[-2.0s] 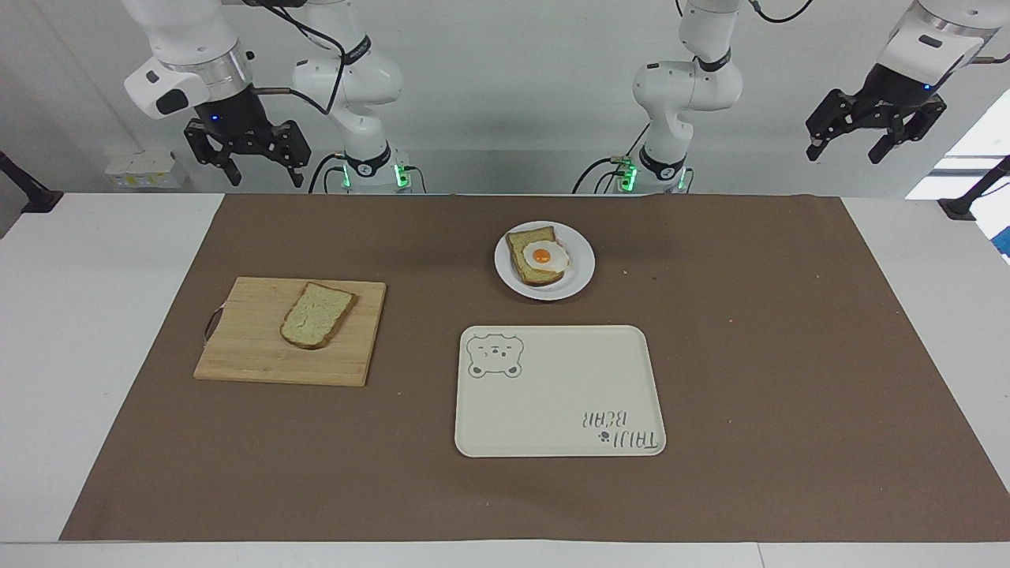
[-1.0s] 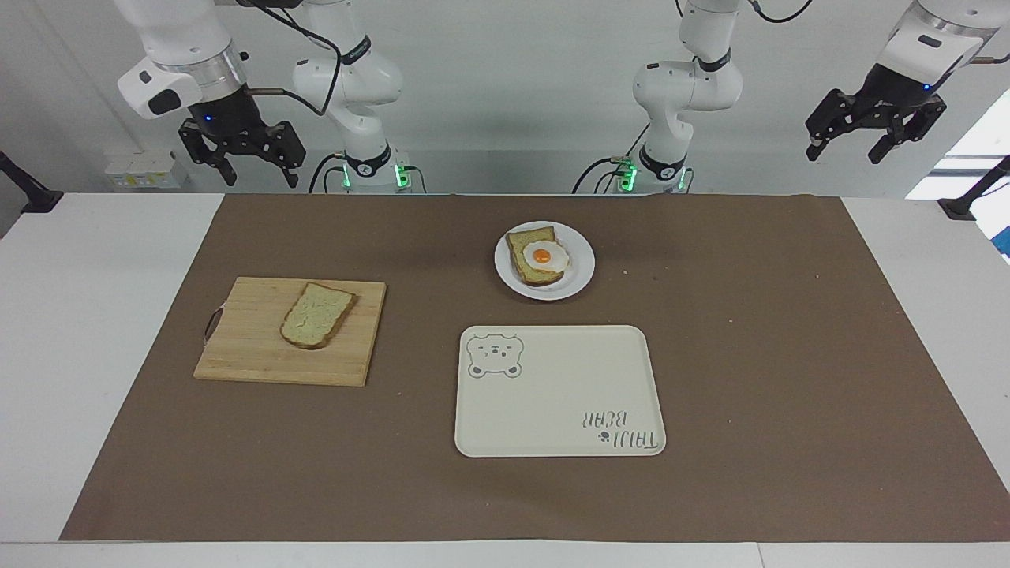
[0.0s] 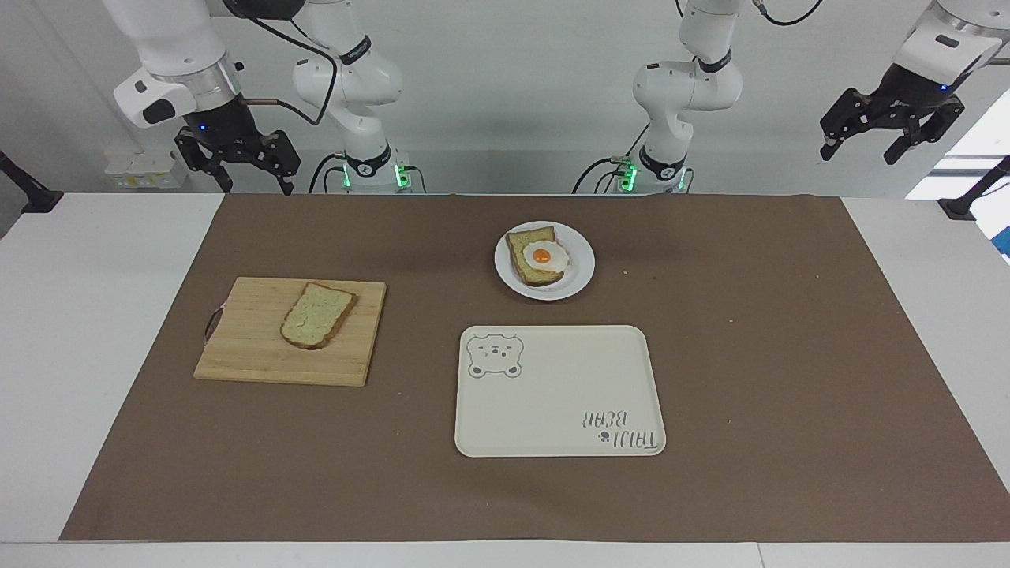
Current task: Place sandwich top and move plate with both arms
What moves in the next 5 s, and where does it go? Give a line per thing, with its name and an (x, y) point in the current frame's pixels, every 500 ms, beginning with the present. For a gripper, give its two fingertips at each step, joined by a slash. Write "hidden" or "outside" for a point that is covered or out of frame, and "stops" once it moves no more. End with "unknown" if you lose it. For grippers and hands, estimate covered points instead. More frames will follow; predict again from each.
plain bread slice: (317, 316) (317, 316) (317, 316) (317, 316) (317, 316) (317, 316) (317, 316) (318, 316) (322, 316) (323, 307) (398, 282)
robot's right gripper: (229, 188)/(286, 191) (220, 211)/(275, 215) (242, 255)/(292, 259) (256, 303)/(300, 307) (263, 311)/(303, 313) (274, 313)/(311, 316) (281, 315)/(308, 317) (292, 318)/(301, 318) (296, 315)/(301, 315) (302, 295)/(306, 294) (363, 287)/(368, 285)

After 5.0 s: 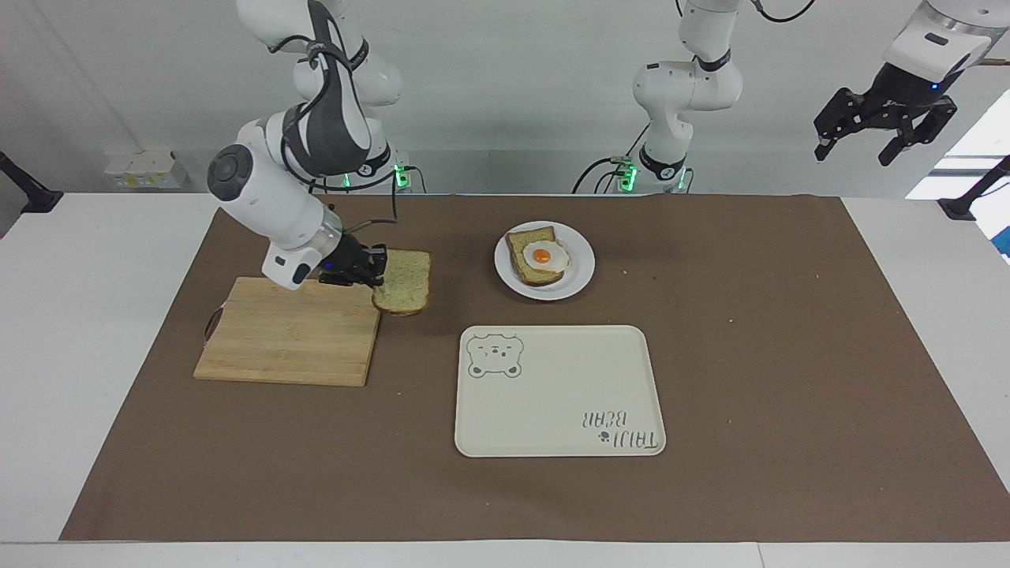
plain bread slice: (402, 281) (485, 264) (527, 247) (550, 240) stops
robot's left gripper: (822, 156)/(882, 160) (822, 156)/(882, 160) (823, 156)/(882, 160) (822, 156)/(882, 160) (823, 156)/(882, 160) (822, 155)/(882, 159) (822, 155)/(881, 159) (820, 155)/(880, 160) (804, 156)/(861, 165) (728, 195)/(772, 211) (652, 226)/(686, 243)
robot's right gripper: (367, 286)/(372, 285) (459, 268)/(464, 267) (503, 246)/(508, 244) (529, 240)/(533, 239) (534, 245)/(538, 244) (528, 252)/(539, 249) (495, 274)/(535, 262) (421, 286)/(466, 279) (350, 289)/(399, 288) (304, 260)/(357, 263) (247, 222)/(299, 230)

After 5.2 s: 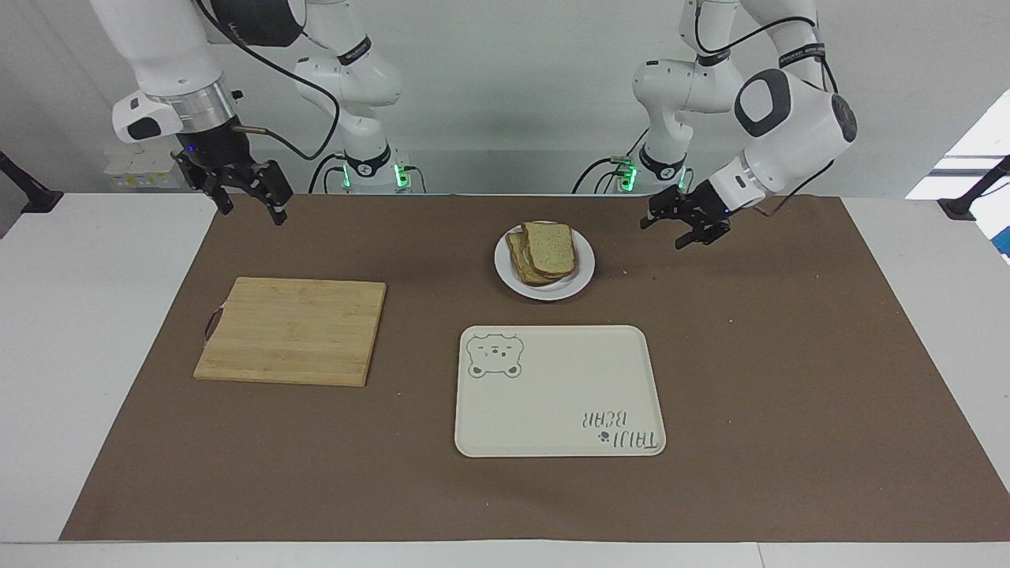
plain bread slice: (549, 248) (549, 248) (549, 248) (549, 248) (549, 248) (549, 248) (549, 248) (548, 247) (549, 248) (560, 259) (573, 287)
round white plate: (544, 260) (544, 260) (544, 260) (544, 260) (544, 260) (544, 260) (544, 260) (544, 260) (544, 260) (555, 272) (569, 302)
bread slice with fried egg: (537, 257) (537, 257) (537, 257) (537, 257) (537, 257) (537, 257) (537, 257) (536, 256) (537, 258) (545, 269) (557, 299)
robot's left gripper: (641, 228)/(672, 246) (610, 240)/(632, 258) (591, 241)/(606, 256) (587, 243)/(599, 257) (585, 247)/(595, 260) (584, 251)/(591, 260) (582, 250)/(589, 258) (575, 250)/(580, 256) (578, 253)/(578, 254) (588, 261)/(589, 262) (608, 290)/(608, 290)
robot's right gripper: (228, 210)/(279, 220) (213, 200)/(263, 211) (207, 200)/(260, 207) (210, 200)/(264, 206) (208, 200)/(264, 206) (213, 195)/(268, 200) (214, 176)/(271, 180) stops

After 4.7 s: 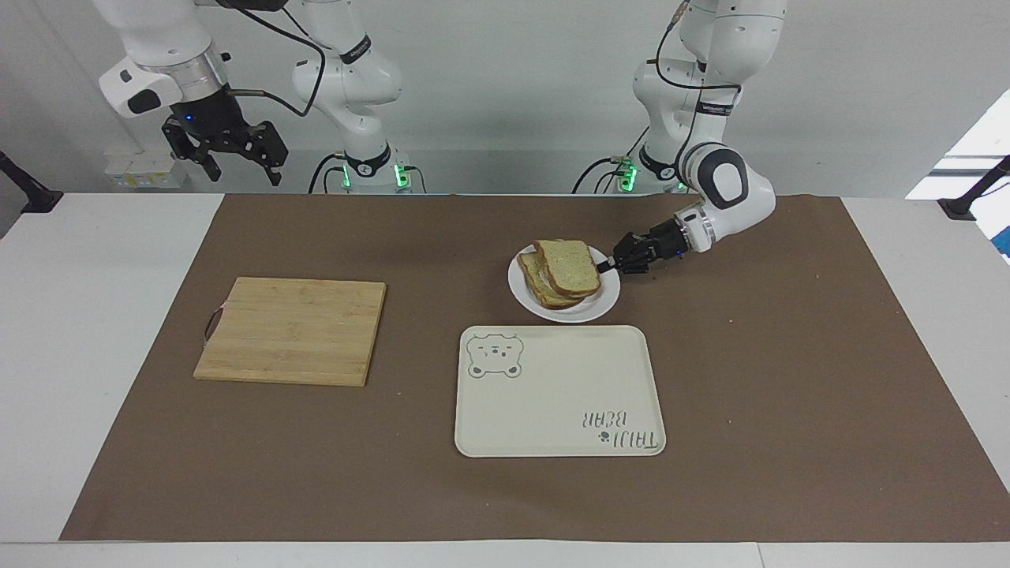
plain bread slice: (568, 267) (578, 307) (579, 339) (572, 353) (559, 356) (549, 357) stops
round white plate: (563, 281) (575, 323) (576, 357) (569, 369) (556, 372) (545, 372) stops
bread slice with fried egg: (552, 278) (562, 319) (563, 352) (558, 364) (546, 367) (536, 367) stops
robot's left gripper: (599, 271)/(599, 272) (612, 307)/(612, 308) (616, 338)/(616, 339) (615, 352)/(615, 353) (591, 353)/(592, 354) (578, 353)/(588, 357) (585, 351)/(612, 363) (626, 342)/(664, 359) (726, 326)/(774, 342) (822, 243)/(883, 257) (846, 198)/(911, 211)

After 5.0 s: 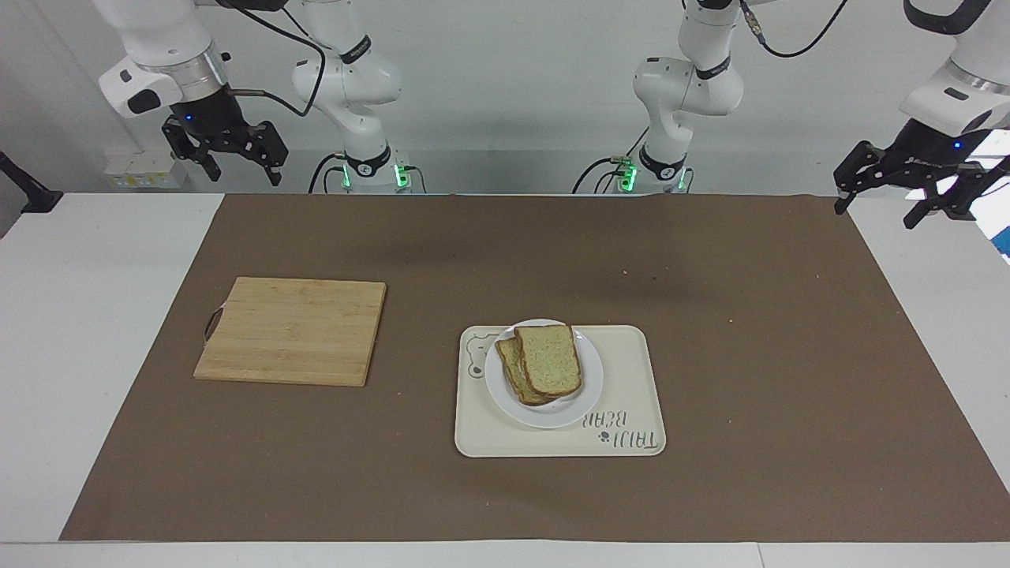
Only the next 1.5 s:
robot's left gripper: (847, 196)/(912, 209) (841, 187)/(902, 197) (850, 164)/(912, 173) (837, 149)/(898, 158)

